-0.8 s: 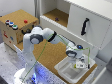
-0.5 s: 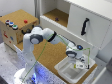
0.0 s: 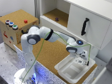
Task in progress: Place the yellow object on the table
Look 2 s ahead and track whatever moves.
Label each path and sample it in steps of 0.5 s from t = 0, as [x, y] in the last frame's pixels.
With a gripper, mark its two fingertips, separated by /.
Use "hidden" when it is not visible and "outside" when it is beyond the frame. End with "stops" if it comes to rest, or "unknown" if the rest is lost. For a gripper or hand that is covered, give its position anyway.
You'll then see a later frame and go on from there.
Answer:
gripper: [80, 60]/[78, 60] [77, 53]/[74, 52] [71, 49]/[69, 48] [66, 50]/[64, 49] [63, 49]/[60, 48]

